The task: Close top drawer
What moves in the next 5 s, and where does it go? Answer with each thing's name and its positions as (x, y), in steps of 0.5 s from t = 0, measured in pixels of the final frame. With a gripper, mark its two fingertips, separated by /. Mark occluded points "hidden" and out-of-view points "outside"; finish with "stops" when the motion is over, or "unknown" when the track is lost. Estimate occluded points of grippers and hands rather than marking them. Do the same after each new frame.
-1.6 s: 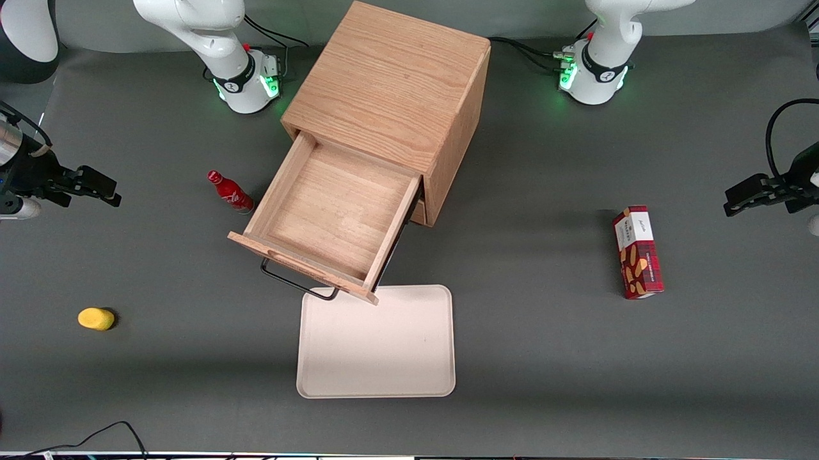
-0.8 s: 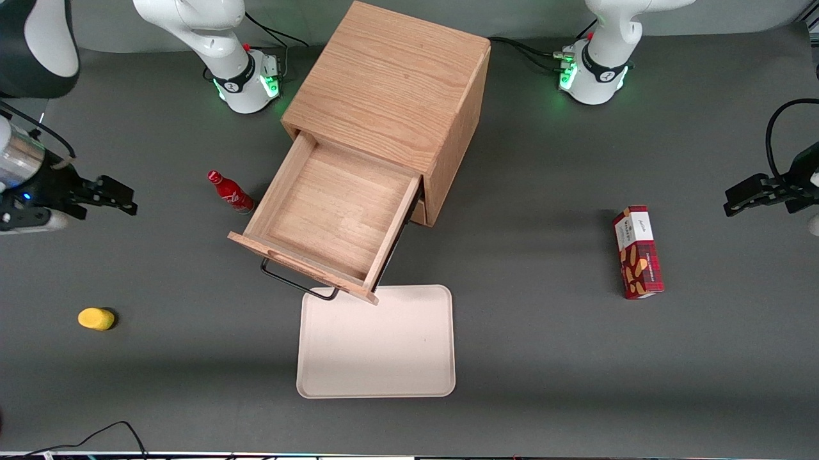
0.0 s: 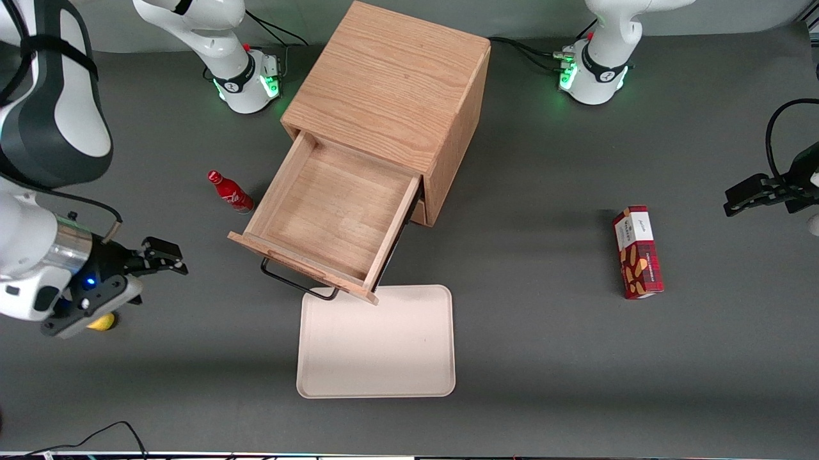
wooden top drawer: (334, 213) (334, 213) (334, 213) (334, 213) (334, 213) (334, 213) (334, 213) (334, 213) (337, 208) (344, 196) (351, 182)
left gripper: (187, 271)/(178, 249) (219, 271)/(211, 253) (251, 272)/(244, 257) (283, 272)/(276, 261) (286, 275)/(280, 264) (290, 277)/(284, 266) (293, 276)/(288, 264) (294, 275)/(289, 264) (299, 271)/(294, 259) (310, 256)/(304, 245) (319, 240)/(312, 229)

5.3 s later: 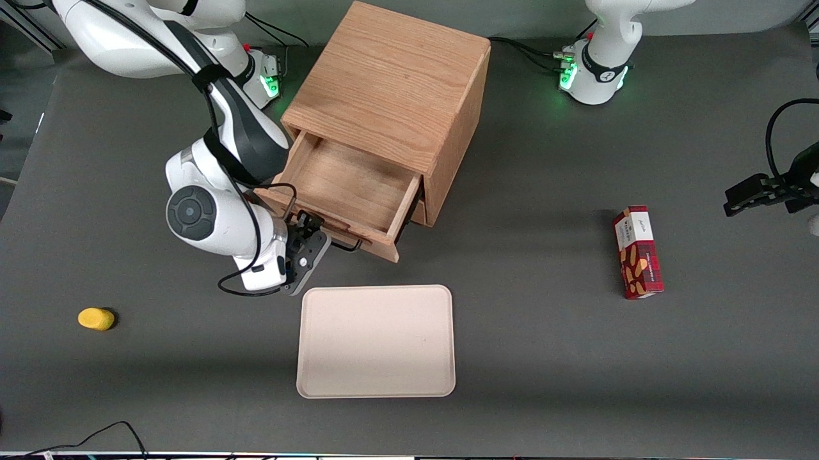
wooden top drawer: (356, 174) (363, 159) (371, 145) (377, 133) (383, 123) stops
left gripper: (324, 230)/(316, 218) (335, 215)/(326, 203) (347, 199)/(337, 188) (356, 185)/(345, 173) (364, 175)/(352, 163) (368, 170)/(356, 159) (368, 168)/(357, 156) (368, 165)/(356, 154) (359, 163)/(348, 151) (339, 166)/(328, 155) (275, 188)/(267, 173)

